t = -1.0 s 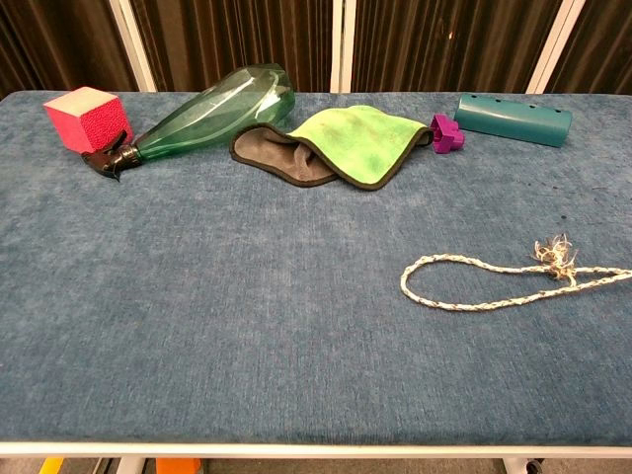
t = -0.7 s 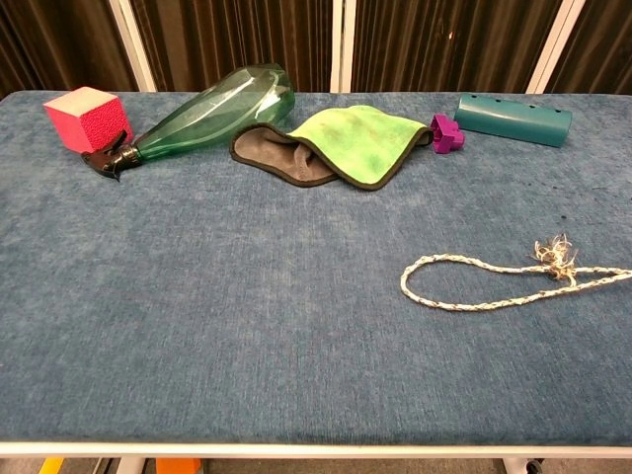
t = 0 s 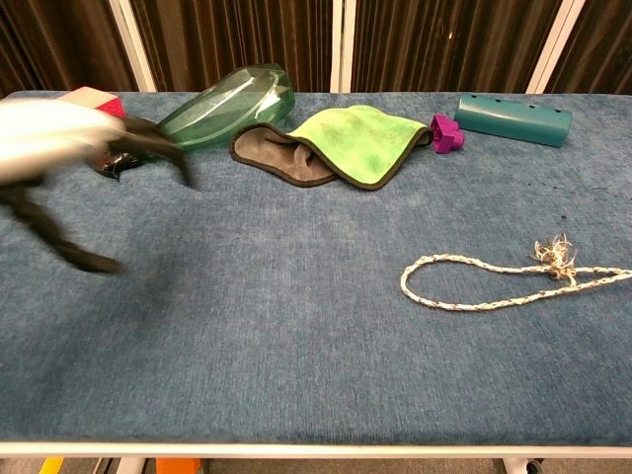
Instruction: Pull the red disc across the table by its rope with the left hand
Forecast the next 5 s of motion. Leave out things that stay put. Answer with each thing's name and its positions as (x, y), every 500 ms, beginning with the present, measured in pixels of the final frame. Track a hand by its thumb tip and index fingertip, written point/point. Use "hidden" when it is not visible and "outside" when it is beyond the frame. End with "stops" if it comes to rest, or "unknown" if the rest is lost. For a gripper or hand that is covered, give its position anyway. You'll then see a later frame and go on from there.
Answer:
red disc: hidden hidden hidden hidden hidden hidden (571, 275) (355, 242) (170, 217) (106, 213) (102, 213)
knotted beige rope: (523, 275) (523, 275) (523, 275) (523, 275) (522, 274) (491, 265) (424, 243) (201, 179) (63, 178) (35, 184) (32, 200)
white and black robot hand: (120, 268)/(192, 186) (286, 325)/(360, 257) (341, 331)/(412, 272) (365, 340)/(429, 287) (359, 334)/(418, 287) (333, 308)/(382, 264) (291, 255)/(315, 212) (93, 151)/(103, 119) outside outside outside

